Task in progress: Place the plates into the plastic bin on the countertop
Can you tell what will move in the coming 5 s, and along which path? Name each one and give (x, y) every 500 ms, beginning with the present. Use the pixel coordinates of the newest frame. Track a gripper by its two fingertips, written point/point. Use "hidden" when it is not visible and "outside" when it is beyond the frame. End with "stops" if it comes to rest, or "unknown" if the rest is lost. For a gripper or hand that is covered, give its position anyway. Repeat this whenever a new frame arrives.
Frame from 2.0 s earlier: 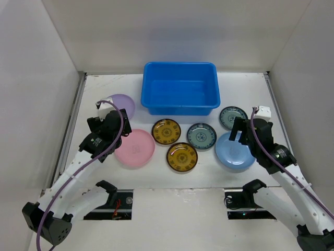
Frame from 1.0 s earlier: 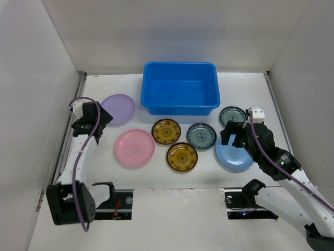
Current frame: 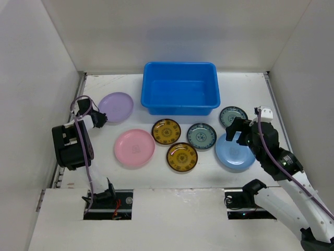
purple plate: (116, 107) (128, 41) (185, 76) (188, 89) (187, 94) stops
pink plate: (135, 147) (135, 147) (135, 147) (135, 147) (135, 147) (135, 147) (135, 147) (135, 147) (132, 143) (114, 114) (137, 74)
robot's left gripper: (106, 120)/(106, 119) (114, 56)/(115, 55) (168, 79)/(169, 79) (172, 89)/(173, 89) (163, 86)/(177, 85) (120, 86)/(137, 79) (114, 157)/(123, 145) (117, 168)/(123, 156) (124, 162)/(125, 160) (108, 141)/(109, 140) (124, 68)/(125, 67)
robot's right gripper: (227, 128)/(246, 130) (229, 127)/(248, 130) (230, 126)/(249, 130) (232, 128)/(251, 132) (236, 131)/(254, 134) (231, 133)/(249, 134) (219, 143)/(236, 141) (217, 143)/(233, 141) (216, 143)/(233, 140) (218, 143)/(235, 140) (222, 136)/(240, 136)

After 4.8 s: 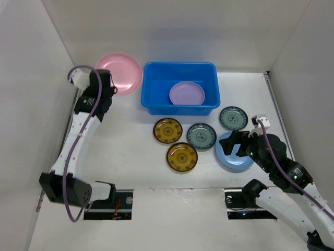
pink plate: (118, 73) (169, 75) (183, 87) (187, 93) stops
light blue plate: (236, 150) (236, 150) (236, 150) (236, 150) (236, 150) (236, 150) (236, 150) (236, 150) (231, 146) (224, 124) (209, 90)
green patterned plate: (201, 136) (201, 136) (201, 136) (201, 136) (201, 136) (201, 136) (201, 136) (201, 136) (196, 133) (192, 130) (192, 129)
robot's left gripper: (107, 90)/(107, 89) (159, 67)/(160, 66) (168, 84)/(171, 84) (161, 72)/(176, 71) (142, 77)/(162, 76) (116, 118)/(135, 111) (113, 125)/(131, 116) (112, 131)/(129, 121) (111, 133)/(127, 123) stops
robot's right gripper: (220, 140)/(238, 138) (232, 128)/(251, 132) (240, 125)/(258, 131) (239, 128)/(257, 134) (235, 135)/(253, 142) (243, 141)/(254, 155) (236, 150)/(243, 166) (235, 159)/(242, 174) (235, 166)/(237, 171) (238, 153)/(238, 153) (218, 100)/(218, 100)

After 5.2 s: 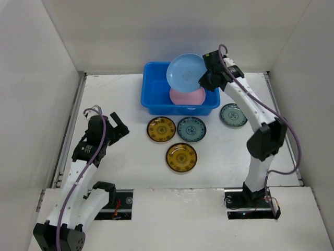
light blue plate: (187, 73) (190, 83) (186, 92) stops
yellow patterned plate: (161, 129) (161, 129) (161, 129) (161, 129) (163, 128) (145, 122) (150, 88) (176, 86) (183, 89) stops
robot's left gripper: (109, 137)/(126, 127) (112, 143)/(128, 132) (124, 142)/(139, 132) (141, 141)/(150, 133) (152, 135)/(153, 134) (132, 129)/(133, 129) (137, 91)/(138, 91) (166, 83)/(167, 83) (170, 89)/(175, 87) (166, 69)/(181, 67) (136, 81)/(155, 78)
robot's right gripper: (204, 86)/(204, 86) (206, 91)/(206, 91) (196, 91)/(209, 96) (199, 73)/(215, 79) (206, 103)/(221, 107) (206, 103)/(221, 108) (208, 116)/(223, 120) (212, 130)/(226, 134) (208, 139)/(223, 142) (203, 150)/(217, 152) (193, 158)/(203, 160)

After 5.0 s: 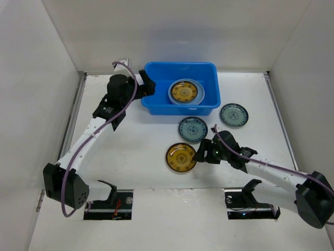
yellow patterned plate: (181, 157) (178, 157) (158, 153) (160, 112) (183, 81) (184, 88) (184, 92) stops
green patterned plate: (193, 129) (193, 129) (193, 129) (193, 129) (193, 129) (193, 129) (193, 129) (193, 129) (194, 131) (183, 110) (179, 79)
robot's left gripper: (136, 86)/(154, 83) (124, 110)/(142, 105) (114, 125)/(131, 119) (110, 136)/(127, 128) (120, 142)/(136, 135) (136, 138)/(152, 132) (158, 136)/(170, 129) (180, 138)/(186, 133) (183, 137)/(184, 136) (164, 112)/(165, 112) (169, 81)/(170, 81)
robot's right gripper: (192, 159)/(202, 160) (187, 160)/(192, 161) (169, 167)/(169, 167) (178, 96)/(178, 96) (196, 82)/(196, 82) (195, 88)/(200, 88) (199, 77)/(214, 78) (208, 101)/(223, 102) (213, 110)/(228, 111) (229, 111)/(244, 115) (232, 120)/(245, 127)

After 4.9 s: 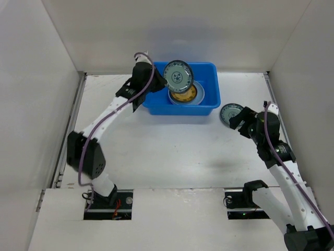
green patterned plate: (178, 77) (184, 88) (184, 91) (184, 91) (184, 91) (184, 91) (184, 91) (184, 91) (184, 91) (184, 91) hidden
green patterned plate: (234, 115) (234, 115) (234, 115) (234, 115) (234, 115) (233, 113) (233, 87) (222, 62) (186, 80) (186, 88) (183, 90)
robot's left gripper: (165, 81)/(166, 81) (173, 90)/(174, 89) (165, 86)/(180, 85) (149, 60)/(169, 59) (134, 119)/(153, 116) (122, 124)/(140, 118) (118, 125)/(137, 119) (118, 127)/(137, 120) (115, 133)/(134, 126) (111, 138)/(129, 130) (111, 140)/(130, 133)
robot's right gripper: (231, 119)/(245, 126) (234, 122)/(247, 130) (236, 126)/(249, 135) (234, 130)/(240, 141) (235, 126)/(238, 136) (236, 120)/(237, 125) (240, 114)/(240, 114) (229, 74)/(229, 74) (196, 86)/(196, 86) (193, 89)/(197, 90) (192, 77)/(207, 80)

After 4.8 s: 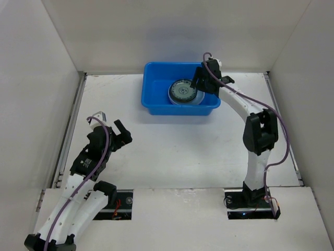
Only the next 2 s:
robot's left gripper: (111, 140)/(129, 132) (112, 141)/(131, 134) (110, 140)/(129, 133) (103, 140)/(122, 131) unknown
robot's right gripper: (192, 85)/(204, 89) (201, 87)/(222, 89) (229, 112)/(250, 117) (254, 118)/(273, 128) unknown

